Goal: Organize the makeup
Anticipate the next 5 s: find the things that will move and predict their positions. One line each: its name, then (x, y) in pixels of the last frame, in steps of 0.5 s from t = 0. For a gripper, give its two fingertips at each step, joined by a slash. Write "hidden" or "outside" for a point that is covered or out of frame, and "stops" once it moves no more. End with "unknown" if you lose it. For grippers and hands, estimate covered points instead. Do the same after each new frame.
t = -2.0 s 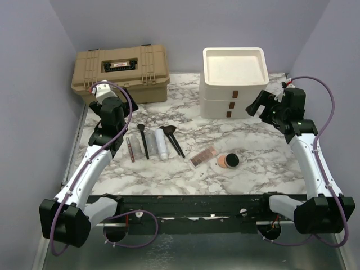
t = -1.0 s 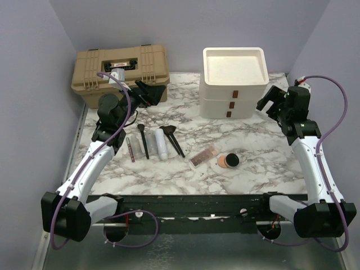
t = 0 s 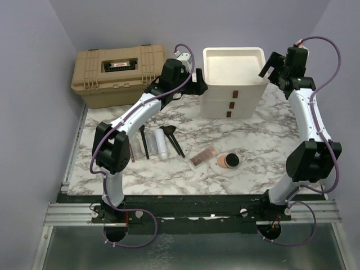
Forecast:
white drawer organizer: (234, 83) (234, 84) (234, 87) (236, 91) (236, 93) (232, 94) stops
white drawer with brown pull tab: (235, 80) (234, 82) (234, 86) (234, 89) (232, 91) (229, 92) stops
robot's left gripper: (192, 85)/(206, 87) (195, 87)/(209, 89) (197, 85)/(212, 87) (185, 91)/(199, 91) (202, 110)/(214, 114) (213, 117)/(224, 120) (220, 110)/(225, 112) (219, 110)/(227, 113) (196, 107)/(211, 107) (202, 106)/(211, 104) (212, 103)/(218, 101)
robot's right gripper: (263, 72)/(281, 81) (254, 82)/(271, 90) (252, 90)/(269, 97) (249, 95)/(264, 104) (248, 98)/(261, 107) (243, 101)/(255, 109) stops

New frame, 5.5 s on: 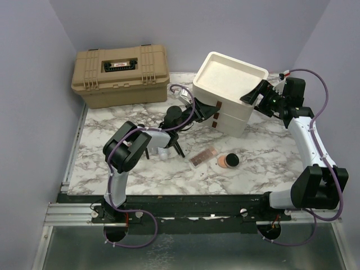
white drawer with brown pull tab: (227, 92) (227, 91) (229, 90) (232, 89) (227, 97) (222, 100) (219, 102) (217, 105) stops
robot's left gripper: (215, 109)/(218, 107) (220, 105)/(222, 105) (223, 103)/(223, 103) (222, 107)/(222, 107) (213, 113)/(213, 113) (205, 113)/(205, 113) (200, 114)/(200, 114) (196, 114)/(196, 114) (196, 115)/(196, 115) (195, 116)/(195, 116) (187, 114)/(195, 116)

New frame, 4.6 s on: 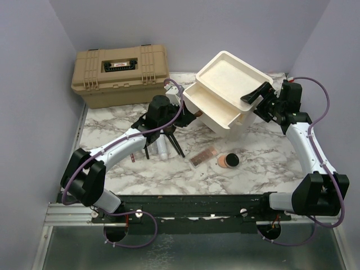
robot's left gripper: (194, 116)/(194, 116) (184, 113)/(195, 115) (172, 110)/(187, 112) (162, 107)/(178, 106) (152, 104)/(168, 98) (156, 107)/(170, 101) (162, 126)/(174, 121) (174, 139)/(184, 135) (174, 145)/(184, 141) (176, 143)/(183, 141) (174, 144)/(178, 143)
robot's right gripper: (243, 99)/(255, 111) (244, 98)/(258, 108) (250, 99)/(266, 108) (248, 100)/(262, 107) (250, 97)/(263, 105) (257, 104)/(270, 115) (257, 110)/(271, 120) (260, 114)/(275, 123) (258, 117)/(274, 125) (256, 118)/(272, 126) (255, 119)/(272, 127)

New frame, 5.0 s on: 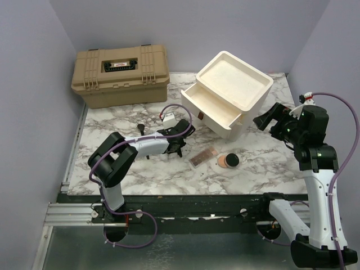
robot's left gripper: (175, 143)/(179, 142) (171, 144)/(175, 143) (169, 146)/(169, 146) (170, 144)/(172, 144) (174, 147)/(175, 147) (174, 147)/(175, 147) (175, 147)/(175, 147) (176, 142)/(176, 142) (176, 138)/(176, 138) (175, 134)/(175, 134) (174, 131)/(174, 131)
robot's right gripper: (256, 119)/(272, 127) (255, 120)/(271, 128) (254, 121)/(271, 129) (254, 121)/(271, 129) (254, 122)/(270, 130) (254, 122)/(270, 130) (254, 121)/(271, 129) (255, 120)/(272, 128) (250, 120)/(266, 124) (246, 117)/(259, 119) (243, 117)/(254, 119)

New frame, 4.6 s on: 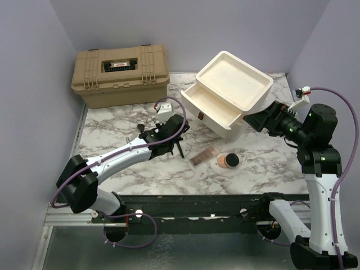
black fan makeup brush: (176, 141) (176, 141) (176, 141) (176, 141) (176, 141) (175, 140) hidden (170, 107) (178, 97) (194, 92) (208, 94)
robot's left gripper: (175, 133)/(175, 133) (175, 130)/(175, 130) (175, 128)/(183, 126) (176, 145)/(183, 143) (178, 148)/(182, 147) (177, 147)/(179, 147) (172, 133)/(173, 132) (170, 116)/(171, 116) (181, 111)/(182, 110) (196, 107)/(198, 107) (210, 110)/(211, 110)
robot's right gripper: (245, 116)/(258, 119) (242, 117)/(252, 118) (241, 115)/(249, 115) (242, 116)/(252, 117) (243, 115)/(254, 117) (243, 115)/(255, 118) (241, 114)/(251, 116) (239, 116)/(248, 117) (240, 115)/(247, 114) (239, 116)/(246, 115) (232, 115)/(237, 115)

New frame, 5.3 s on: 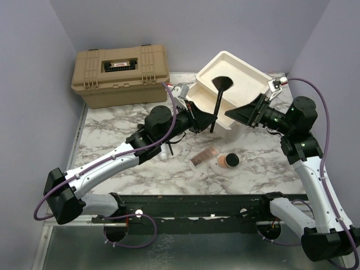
black fan makeup brush: (219, 100) (222, 102) (220, 105) (221, 105) (223, 104) (222, 98) (220, 92) (218, 94) (214, 99) (211, 108) (209, 111)
robot's left gripper: (215, 116)/(216, 116) (218, 118)/(219, 119) (217, 121)/(218, 121) (219, 120)/(220, 120) (219, 119)/(221, 119) (200, 115)/(213, 116) (183, 117)/(200, 116) (178, 120)/(194, 117) (178, 121)/(193, 117) (175, 122)/(189, 117) (171, 124)/(185, 120)
robot's right gripper: (226, 112)/(230, 114) (217, 111)/(220, 112) (217, 109)/(219, 110) (216, 113)/(217, 114) (217, 112)/(218, 113) (218, 106)/(219, 106) (217, 99)/(218, 100) (216, 99)/(218, 98) (216, 105)/(218, 104) (215, 109)/(219, 106) (211, 108)/(215, 106)

